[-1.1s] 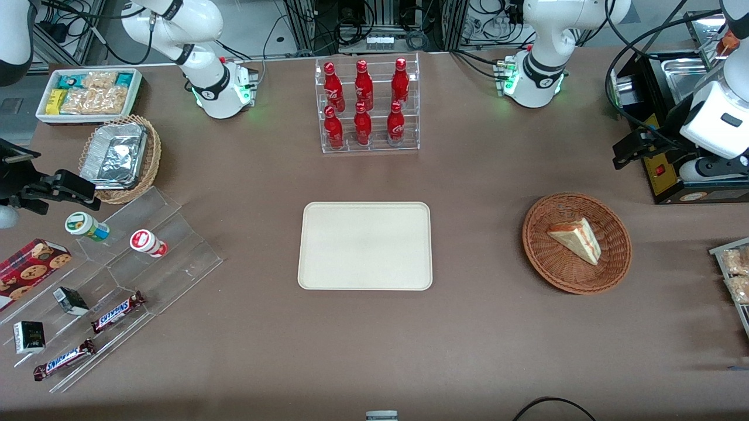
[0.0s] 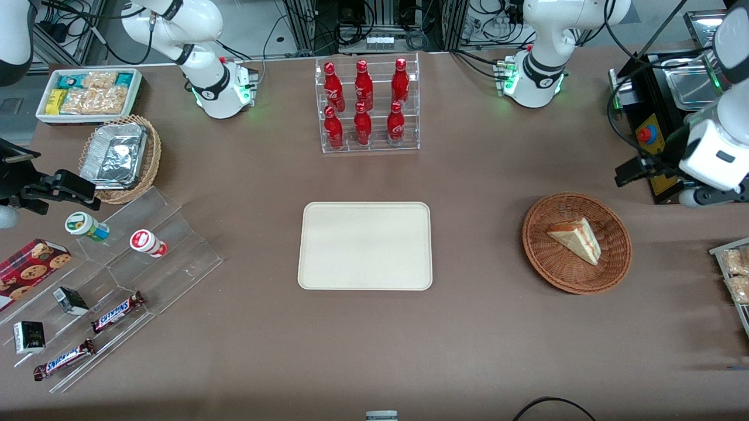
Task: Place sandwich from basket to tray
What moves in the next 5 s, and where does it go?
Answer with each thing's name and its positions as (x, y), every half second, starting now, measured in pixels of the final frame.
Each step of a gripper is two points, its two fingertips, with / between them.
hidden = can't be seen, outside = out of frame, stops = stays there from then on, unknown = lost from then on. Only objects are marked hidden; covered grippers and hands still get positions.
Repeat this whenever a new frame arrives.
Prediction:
triangular sandwich: (577, 240) (577, 240) (577, 240) (577, 240) (577, 240) (577, 240) (577, 240) (570, 239) (502, 244) (439, 242) (408, 240)
gripper: (619, 181)/(663, 173) (611, 208)/(646, 193) (597, 225)/(623, 205) (584, 243)/(601, 218) (572, 251)/(587, 226) (568, 249)/(580, 229) (573, 239)/(579, 230) (569, 239)/(577, 231) (496, 237)/(505, 233) (433, 230)/(443, 229) (404, 229)/(414, 229)

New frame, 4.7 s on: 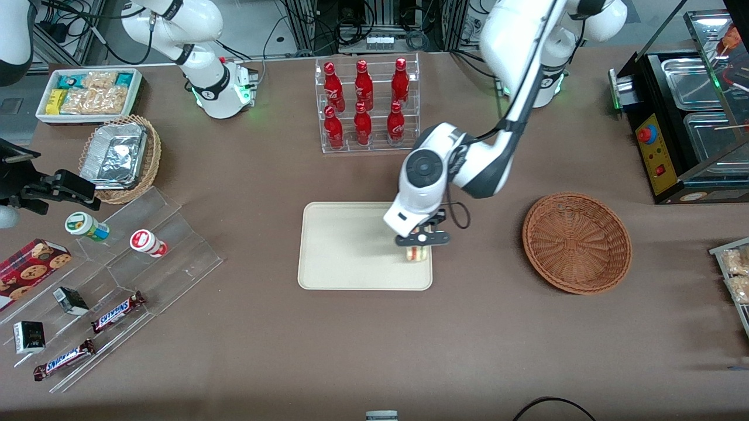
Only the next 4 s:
gripper: (412, 228)/(422, 227) (402, 232)/(411, 232) (399, 233)/(412, 233) (393, 236)/(412, 236) (410, 236)/(445, 231) (469, 237)/(506, 231) (541, 217)/(581, 210) (601, 191)/(644, 185) (615, 184)/(660, 177)

